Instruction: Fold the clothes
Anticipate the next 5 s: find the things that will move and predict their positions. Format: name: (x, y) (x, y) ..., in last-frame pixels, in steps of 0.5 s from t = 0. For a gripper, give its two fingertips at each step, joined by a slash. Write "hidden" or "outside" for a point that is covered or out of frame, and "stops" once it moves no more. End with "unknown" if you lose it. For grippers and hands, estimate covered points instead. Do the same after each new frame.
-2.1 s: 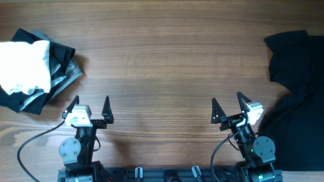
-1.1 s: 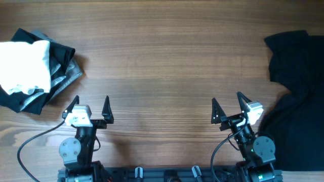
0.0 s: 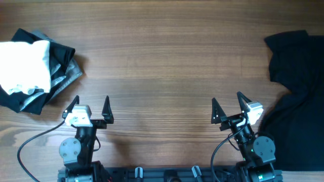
black T-shirt with small white logo: (301, 101) (301, 101) (301, 101) (301, 101) (301, 101) (301, 101) (300, 100) (266, 93) (202, 91) stops
robot's left gripper: (79, 96)/(107, 97) (83, 94)/(110, 96) (80, 90)/(107, 91) (78, 76)/(103, 70) (91, 76)/(115, 71) (100, 76)/(123, 73) (100, 76)/(123, 74) (84, 67)/(110, 63) (80, 64)/(104, 60) (132, 53)/(140, 53) (143, 53)/(156, 56)
robot's right gripper: (213, 99)/(238, 93) (212, 101)/(235, 93) (212, 91)/(237, 85) (203, 67)/(230, 67) (253, 52)/(271, 62) (274, 64)/(289, 76) (275, 70)/(275, 71) (176, 63)/(177, 63) (149, 80)/(169, 74) (209, 52)/(229, 55) (206, 63)/(227, 67)

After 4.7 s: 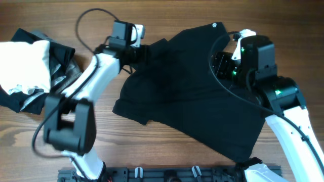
black T-shirt with small white logo: (200, 91) (200, 91) (167, 80) (161, 76) (161, 76) (187, 74) (195, 73) (196, 74) (196, 74) (196, 74) (193, 71)
robot's left gripper: (140, 52)/(152, 54) (144, 53)/(153, 55) (104, 53)/(106, 53) (92, 49)/(109, 43) (80, 53)/(106, 46) (76, 70)/(105, 63) (94, 70)/(105, 68) (121, 74)/(129, 72) (125, 84)/(131, 82) (123, 82)/(130, 80) (141, 84)/(149, 84)
robot's right gripper: (208, 57)/(229, 61) (205, 64)/(226, 68) (210, 70)/(229, 76) (237, 73)/(245, 78) (235, 76)/(240, 78) (265, 65)/(265, 65) (267, 48)/(278, 56) (255, 62)/(267, 70) (252, 62)/(267, 72) (225, 91)/(239, 97) (251, 41)/(255, 43)

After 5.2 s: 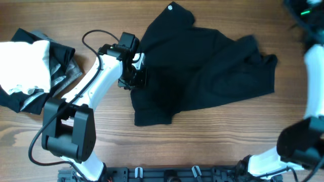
black T-shirt with small white logo: (191, 68) (191, 68) (191, 68) (189, 70) (176, 76) stops
robot's left gripper: (139, 87)/(148, 87) (134, 97)/(146, 96) (133, 117)/(144, 116) (131, 120)/(131, 120) (105, 102)/(105, 102) stops
robot's right gripper: outside (278, 47)/(297, 64) (260, 51)/(279, 66) (258, 50)/(278, 64) (235, 77)/(248, 83) (217, 91)/(226, 94) (206, 91)/(206, 91) (216, 108)/(217, 108) (212, 87)/(221, 90) (215, 88)/(223, 91) (214, 88)/(215, 88)

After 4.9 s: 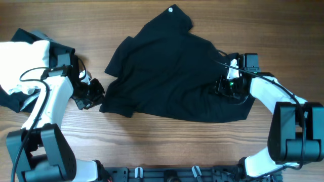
black T-shirt with small white logo: (176, 75) (176, 75) (176, 75) (176, 75) (176, 74) (182, 67) (186, 63) (185, 63) (185, 63) (185, 62) (182, 62)
robot's left gripper: (103, 101)/(105, 99) (103, 101)/(105, 99) (103, 101)/(105, 99) (103, 101)/(106, 99) (103, 101)/(105, 100) (106, 100)/(113, 95) (156, 97)/(168, 97) (171, 112)/(182, 110) (169, 115)/(179, 112) (173, 112)/(173, 112) (94, 40)/(94, 40)
robot's right gripper: (213, 87)/(218, 89) (215, 81)/(215, 81) (209, 89)/(217, 91) (202, 91)/(206, 91) (220, 85)/(220, 85) (273, 70)/(273, 71) (267, 72)/(267, 72) (267, 72)/(267, 72) (267, 72)/(267, 72) (267, 72)/(268, 72) (262, 85)/(262, 85)

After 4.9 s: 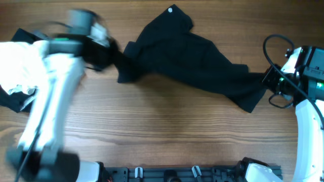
black T-shirt with small white logo: (186, 60) (163, 71) (145, 77) stops
robot's left gripper: (120, 56)/(120, 56) (72, 49)/(72, 49) (78, 48)/(78, 48) (79, 48)/(79, 48) (78, 47)/(78, 47) (78, 46)/(78, 46) stops
robot's right gripper: (265, 79)/(265, 79) (243, 93)/(244, 93) (219, 94)/(229, 97) (208, 100)/(216, 102) (198, 103)/(203, 104) (193, 105)/(193, 105) (187, 106)/(193, 105) (194, 105)/(205, 105) (187, 110)/(195, 108) (189, 106)/(198, 103) (190, 104)/(192, 103)

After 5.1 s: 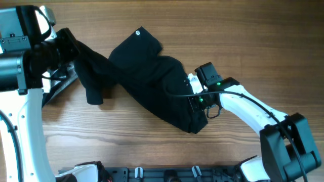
black T-shirt with small white logo: (143, 78) (141, 77) (139, 81) (140, 80) (155, 64) (171, 47) (178, 42) (180, 43) (180, 45) (180, 49) (178, 52)
robot's left gripper: (78, 44)/(78, 44) (75, 35)/(75, 35) (37, 17)/(37, 17) (9, 23)/(9, 23) outside (64, 10)/(69, 9) (107, 55)/(111, 54) (160, 86)/(170, 86) (168, 95)/(171, 95) (128, 98)/(128, 98) (111, 94)/(115, 93)
robot's right gripper: (191, 104)/(191, 103) (210, 86)/(210, 86) (288, 33)/(288, 33) (304, 40)/(304, 40) outside (270, 23)/(270, 23) (245, 65)/(246, 65) (259, 68)/(259, 68) (265, 66)/(266, 66) (265, 69)/(265, 70) (264, 82)/(264, 82)

